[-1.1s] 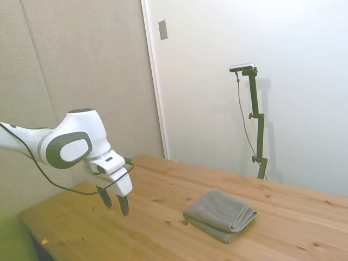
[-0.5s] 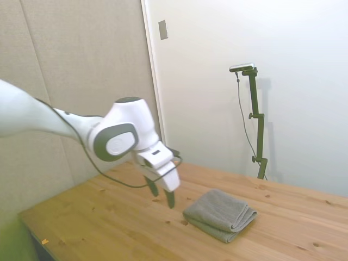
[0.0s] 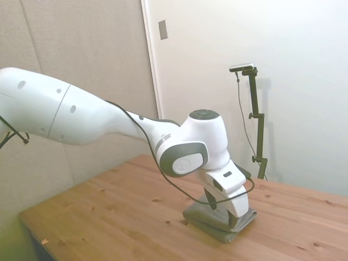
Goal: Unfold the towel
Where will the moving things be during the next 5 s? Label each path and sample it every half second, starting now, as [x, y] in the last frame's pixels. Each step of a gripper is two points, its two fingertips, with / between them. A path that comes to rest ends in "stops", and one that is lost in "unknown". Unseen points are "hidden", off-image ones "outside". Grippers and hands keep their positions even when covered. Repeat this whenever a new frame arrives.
gray towel: [219, 215] [219, 215] [219, 215] [219, 215] [219, 215] [219, 215] [216, 211] [208, 204] [204, 207] stops
gripper: [231, 225]/[215, 208] [235, 229]/[218, 211] [233, 235]/[216, 217] [232, 233]/[216, 217] [228, 228]/[219, 220] [223, 218]/[221, 216] [205, 186]/[205, 186] [177, 166]/[177, 166] [168, 181]/[168, 181] [160, 181]/[155, 179] [166, 181]/[153, 177]

